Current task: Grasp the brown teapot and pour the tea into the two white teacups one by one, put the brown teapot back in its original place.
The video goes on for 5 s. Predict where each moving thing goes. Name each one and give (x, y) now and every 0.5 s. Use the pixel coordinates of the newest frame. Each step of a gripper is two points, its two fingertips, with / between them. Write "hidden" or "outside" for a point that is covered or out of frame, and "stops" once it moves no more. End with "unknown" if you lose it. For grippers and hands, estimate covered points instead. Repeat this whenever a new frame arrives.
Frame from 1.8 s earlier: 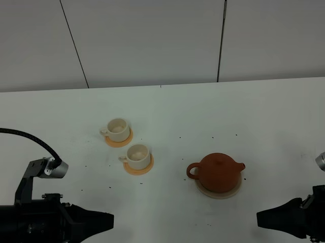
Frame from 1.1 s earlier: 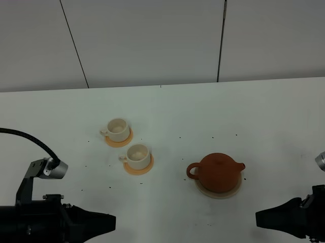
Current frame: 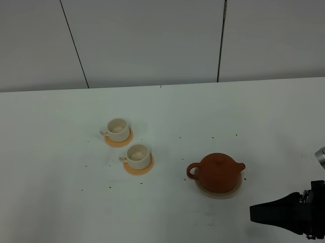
right gripper: (250, 209)/(251, 219) (250, 207)/(251, 217) (249, 205)/(250, 216) (249, 205)/(250, 215) (249, 205)/(250, 215) (249, 197)/(250, 206) (234, 166)/(230, 176) (202, 131)/(193, 143) (173, 137)/(165, 150) (177, 146)/(172, 165) (178, 156)/(173, 178)

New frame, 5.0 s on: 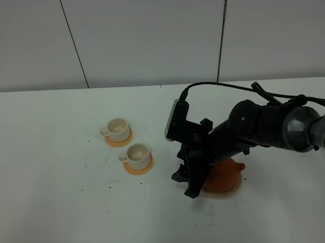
right gripper: (178, 156)/(173, 178) (180, 158)/(175, 180) (179, 158)/(174, 180) (178, 159)/(172, 180) (177, 160)/(172, 182) (179, 165)/(175, 187) (182, 170)/(178, 193) (185, 178)/(182, 200) (187, 180)/(186, 203) (184, 181)/(182, 204) (183, 184)/(182, 208)

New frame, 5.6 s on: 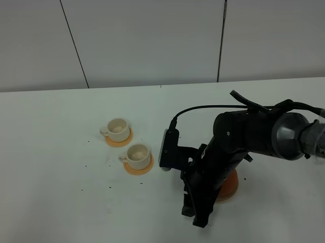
right gripper: (186, 190)/(185, 214) (194, 198)/(196, 220) (201, 203)/(204, 222) (206, 208)/(210, 223) (196, 202)/(206, 217) (191, 194)/(209, 204) (211, 196)/(230, 196) (223, 200)/(243, 195) (226, 204)/(245, 198) (227, 204)/(244, 198) (231, 205)/(240, 202)

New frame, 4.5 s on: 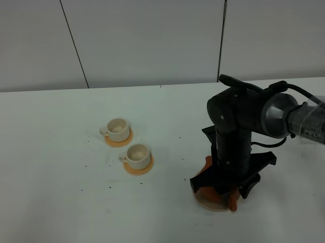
brown teapot: (219, 183) (220, 183) (220, 182) (220, 181) (221, 179) (221, 178) (208, 163) (199, 153) (187, 135) (174, 127) (162, 122)
right gripper: (226, 204)/(244, 198) (231, 205)/(240, 202) (233, 206)/(239, 202) (233, 203)/(240, 199) (234, 199)/(240, 196) (233, 196)/(240, 193) (223, 181)/(229, 178) (217, 169)/(222, 166) (206, 148)/(212, 145) (192, 136)/(197, 134) (181, 130)/(185, 127)

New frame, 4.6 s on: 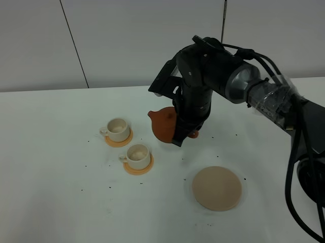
brown teapot: (170, 125) (159, 121) (150, 117) (146, 113) (141, 110) (138, 110) (138, 109) (140, 109) (141, 107) (138, 107) (137, 107)
right gripper: (188, 134)/(193, 131) (178, 128)/(182, 125) (169, 122)/(173, 119) (164, 116)/(168, 113) (160, 111)/(163, 107) (158, 110)/(160, 105) (158, 108)/(159, 104) (159, 107)/(160, 103) (160, 104)/(160, 100) (157, 102)/(157, 98) (155, 101)/(154, 96)

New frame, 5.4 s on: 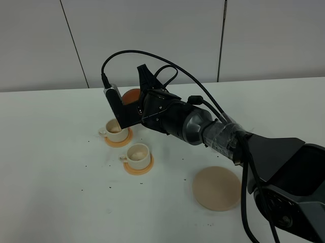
brown teapot: (137, 106) (137, 105) (137, 104) (135, 102) (136, 99) (136, 98) (135, 98) (134, 97) (133, 97) stops
right gripper: (155, 100)/(154, 96) (155, 99)/(154, 95) (155, 96)/(154, 92) (152, 94)/(150, 90) (152, 92)/(150, 88) (152, 91)/(150, 87) (151, 90)/(149, 86) (150, 90)/(148, 86) stops

